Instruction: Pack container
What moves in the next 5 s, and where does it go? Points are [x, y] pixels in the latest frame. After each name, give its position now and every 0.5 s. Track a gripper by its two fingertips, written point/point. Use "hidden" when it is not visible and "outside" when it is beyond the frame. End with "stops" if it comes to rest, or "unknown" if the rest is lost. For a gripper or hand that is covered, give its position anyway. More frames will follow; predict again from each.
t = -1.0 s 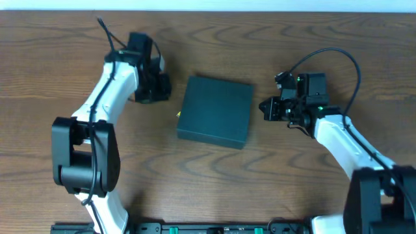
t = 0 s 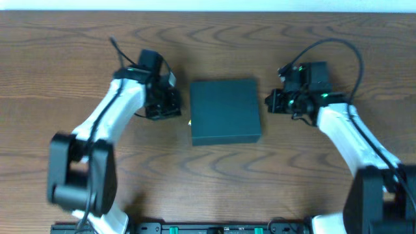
robot's left gripper: [180, 113]/[180, 113] [158, 126]/[159, 126] [144, 140]/[173, 142] [137, 144]/[168, 145] [125, 142]/[154, 141] [122, 139]/[150, 138] stops
robot's right gripper: [267, 100]/[267, 100] [298, 143]/[298, 143] [277, 177]/[307, 167] [276, 180]/[306, 171] [276, 180]/[306, 171] [276, 180]/[306, 171] [276, 180]/[306, 171] [282, 158]/[315, 152] [277, 151]/[307, 146] stops

